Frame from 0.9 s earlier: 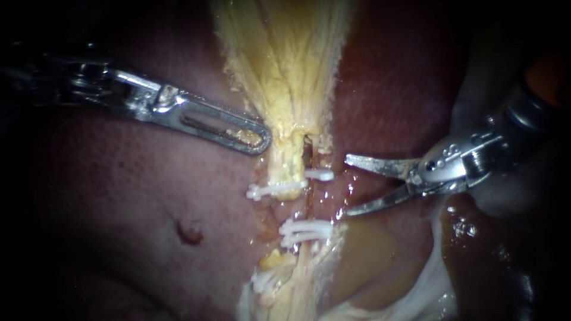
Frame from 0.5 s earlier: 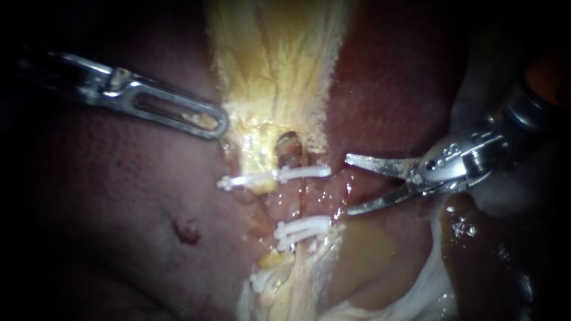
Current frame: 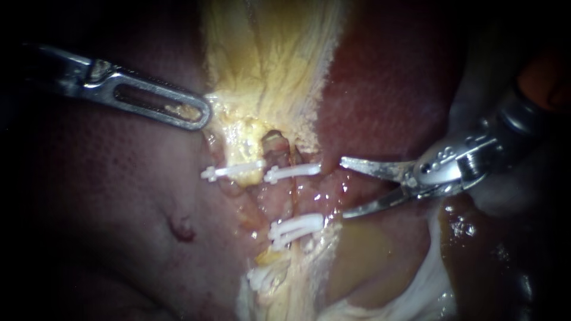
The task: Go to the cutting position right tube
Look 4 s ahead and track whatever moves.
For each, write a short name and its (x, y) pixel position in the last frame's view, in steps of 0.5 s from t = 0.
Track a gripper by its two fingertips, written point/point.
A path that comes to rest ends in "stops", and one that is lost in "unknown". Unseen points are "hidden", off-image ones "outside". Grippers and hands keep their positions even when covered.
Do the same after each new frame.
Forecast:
white surgical clip: (293, 172) (293, 172) (293, 172) (293, 172) (289, 177) (285, 176) (284, 178) (283, 180) (282, 183)
pair of white surgical clips: (296, 229) (296, 229) (296, 229) (296, 231) (293, 236) (285, 239) (286, 241) stops
right gripper: (341, 161)/(342, 217) (309, 184)/(303, 234) (289, 183)/(281, 226) (267, 188)/(269, 233) (260, 199)/(269, 242) (240, 200)/(252, 240) (236, 202)/(250, 244) (231, 204)/(247, 248) (227, 207)/(244, 252)

